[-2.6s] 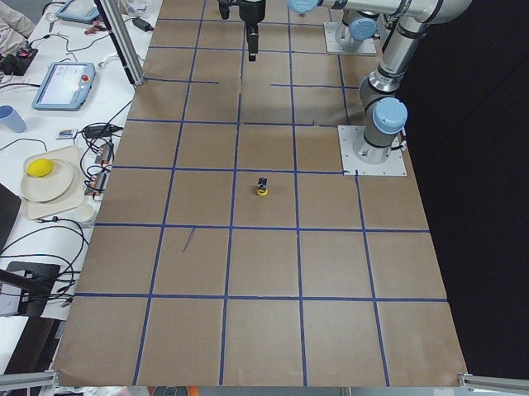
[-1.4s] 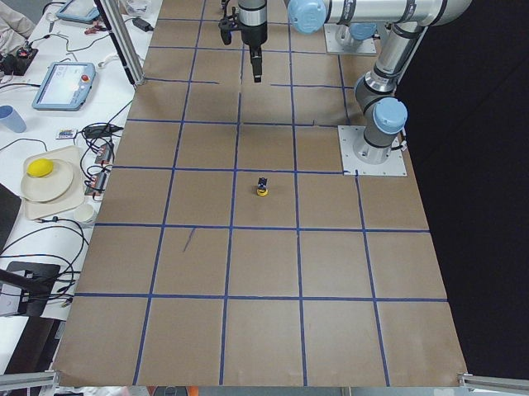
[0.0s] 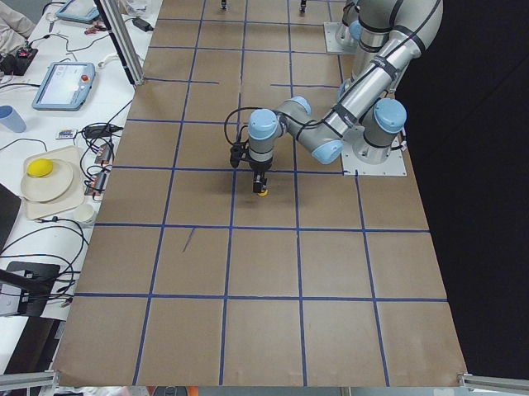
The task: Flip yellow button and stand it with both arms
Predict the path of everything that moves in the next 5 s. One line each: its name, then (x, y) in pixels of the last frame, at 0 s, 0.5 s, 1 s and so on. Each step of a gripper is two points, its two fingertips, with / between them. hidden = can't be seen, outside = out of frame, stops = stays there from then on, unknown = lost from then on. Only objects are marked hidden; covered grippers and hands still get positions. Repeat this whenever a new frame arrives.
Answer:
yellow push button with black body: (262, 187) (262, 188) (262, 187) (258, 173) (254, 158) (251, 140) hidden hidden hidden hidden hidden
robot's left gripper: (259, 194)/(262, 173) (260, 195)/(263, 176) (260, 195)/(263, 177) (259, 191)/(261, 182) (253, 173)/(255, 164) (247, 119)/(248, 109) (248, 61)/(248, 50) (250, 23)/(249, 10) (248, 2)/outside stops
robot's right gripper: outside outside outside outside outside outside/(263, 1) outside/(260, 1) outside outside outside outside

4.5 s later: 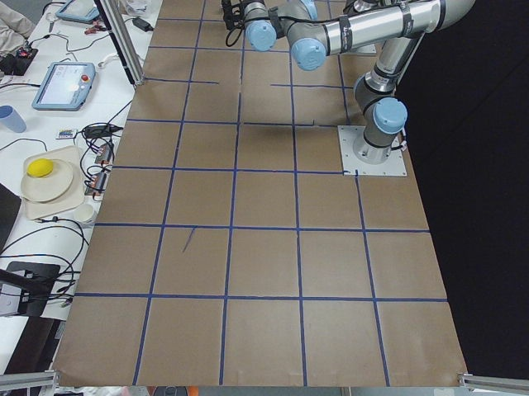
robot's left gripper: outside (247, 0)/outside outside outside outside (249, 6)/outside (253, 23)/outside (260, 57)/(258, 31) (249, 83)/(249, 61) (247, 77)/(249, 61) (256, 74)/(256, 57)

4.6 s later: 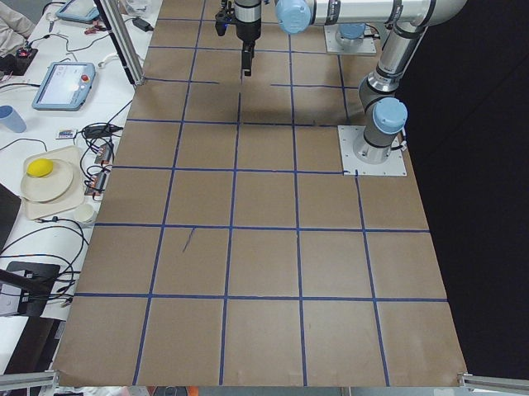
robot's right gripper: outside outside outside (253, 1)/outside (254, 2)/outside (256, 4)/(262, 0) (253, 1)/outside outside outside outside outside

